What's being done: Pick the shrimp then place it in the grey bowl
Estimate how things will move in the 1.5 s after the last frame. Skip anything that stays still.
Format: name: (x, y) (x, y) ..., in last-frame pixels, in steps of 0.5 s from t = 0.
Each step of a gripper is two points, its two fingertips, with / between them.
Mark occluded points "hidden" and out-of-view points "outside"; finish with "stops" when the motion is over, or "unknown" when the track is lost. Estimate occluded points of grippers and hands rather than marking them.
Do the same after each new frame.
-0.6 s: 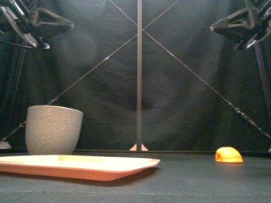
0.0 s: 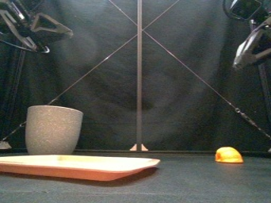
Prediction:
right gripper: (235, 67)/(238, 68) (235, 88)/(252, 78) (256, 130)/(264, 124) (269, 155)/(269, 151)

